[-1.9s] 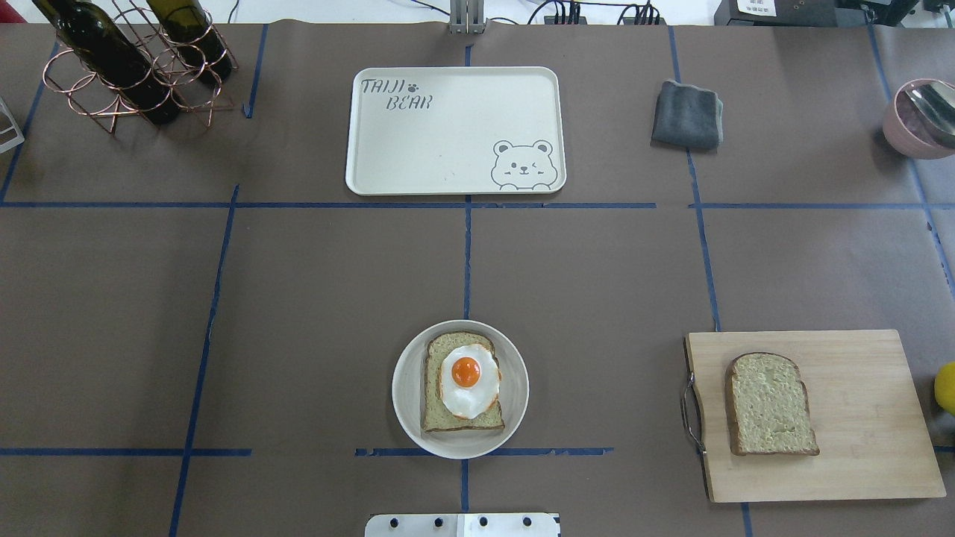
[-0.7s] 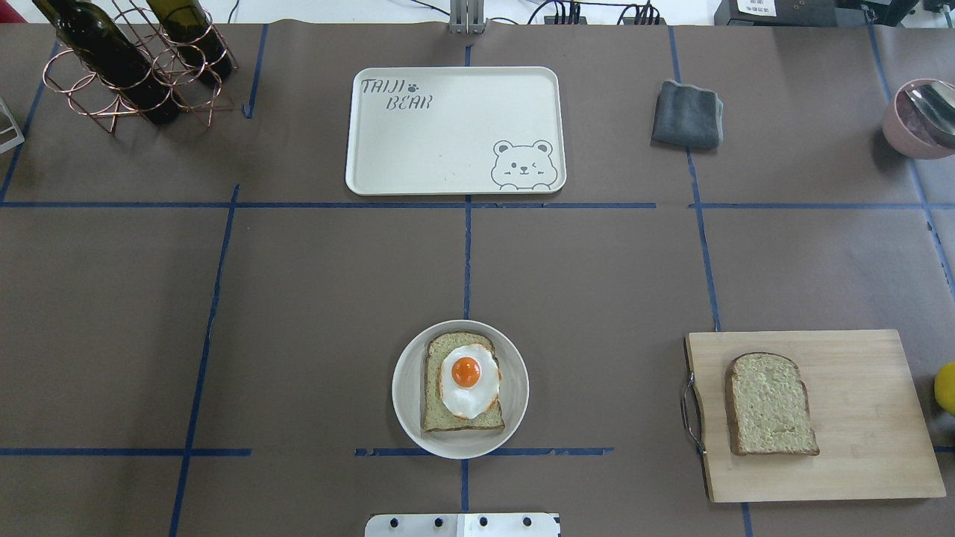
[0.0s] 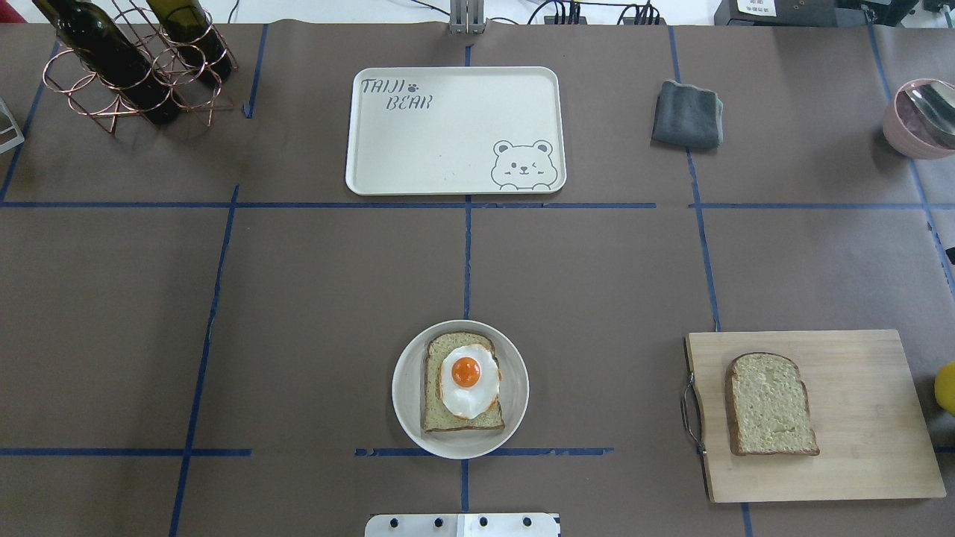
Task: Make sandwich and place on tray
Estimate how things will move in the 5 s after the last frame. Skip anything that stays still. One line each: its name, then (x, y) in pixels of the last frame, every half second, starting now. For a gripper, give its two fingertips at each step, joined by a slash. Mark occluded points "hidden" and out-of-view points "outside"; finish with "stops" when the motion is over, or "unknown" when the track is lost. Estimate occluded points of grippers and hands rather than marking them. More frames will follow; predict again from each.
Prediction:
plain bread slice: (771, 404) (771, 404) (771, 404) (771, 404) (770, 404) (768, 405) (767, 406) (767, 406) (767, 406) (757, 407) (726, 402)
robot's right gripper: (946, 259)/outside (871, 306)/(914, 296) (834, 351)/(875, 350) (788, 379)/(823, 378) (777, 391)/(800, 389) (786, 393)/(805, 392) (785, 396)/(804, 395) (783, 400)/(800, 399) (791, 400)/(794, 400) (785, 398)/(787, 398) (741, 386)/(743, 385)

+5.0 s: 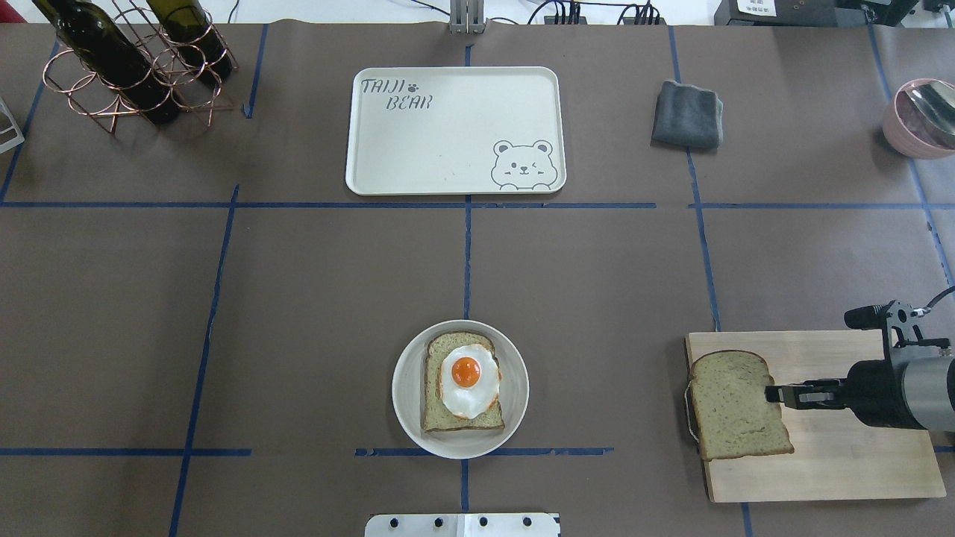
plain bread slice: (739, 406) (613, 369) (542, 357) (466, 377) stops
robot's left gripper: outside outside outside outside outside outside outside outside outside outside outside/(7, 193)
robot's right gripper: (748, 388)/(750, 387) (648, 357)/(651, 357) (526, 346)/(529, 346) (491, 365)/(494, 365) (491, 369)/(493, 369) (489, 367)/(500, 367) (505, 329)/(558, 329) (612, 243)/(666, 234) (825, 193)/(874, 170) outside outside

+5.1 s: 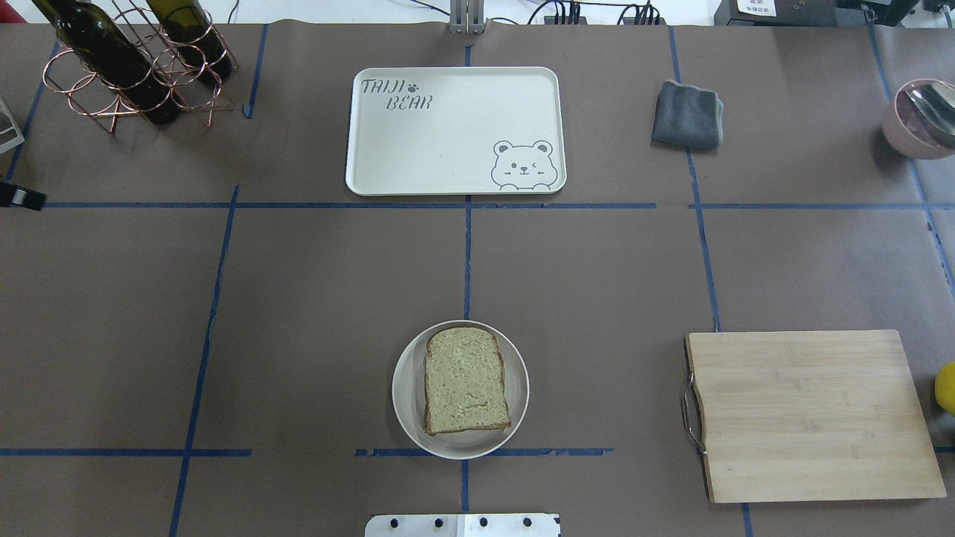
plain bread slice: (466, 380) (466, 380) (466, 380) (466, 380) (466, 380) (466, 380) (469, 370) (466, 316) (467, 223) (467, 181) (467, 139)
round white plate: (460, 389) (460, 389) (460, 389) (460, 389) (460, 389) (460, 389) (463, 379) (458, 325) (454, 230) (453, 187) (452, 143)
bread slice with egg topping: hidden hidden hidden hidden hidden hidden hidden (460, 321) (455, 227) (455, 184) (455, 141)
robot's left gripper: (5, 185)/(44, 204) (186, 256)/(231, 261) (293, 317)/(337, 318) (353, 356)/(394, 353) (379, 380)/(411, 378) (396, 382)/(405, 382) (402, 380)/(405, 380) (392, 326)/(394, 325) (390, 231)/(391, 230) (398, 138)/(400, 138) (399, 110)/(400, 109)

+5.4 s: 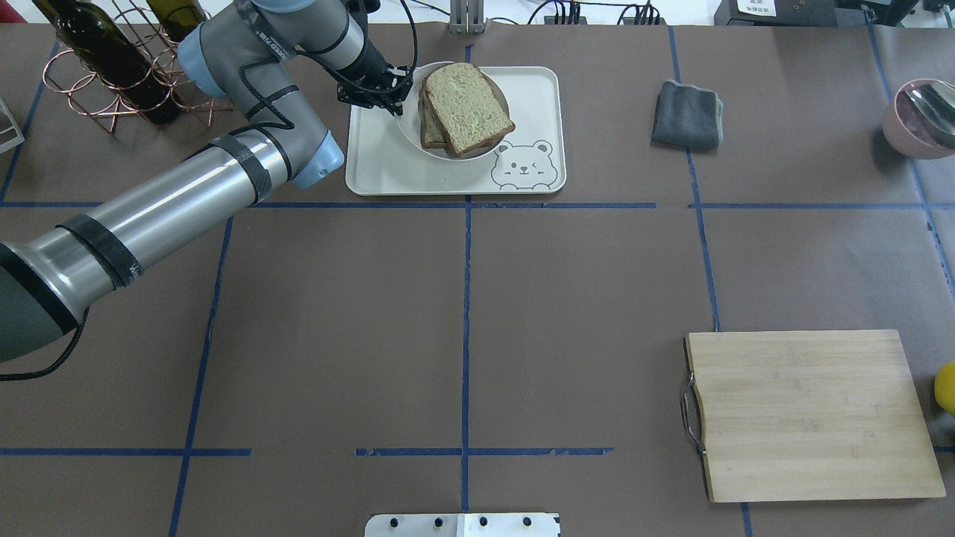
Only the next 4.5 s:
robot's left gripper: (398, 112)/(400, 112) (388, 117)/(414, 112) (382, 101)/(429, 93) (305, 102)/(355, 99) (131, 105)/(181, 118) outside outside outside outside outside

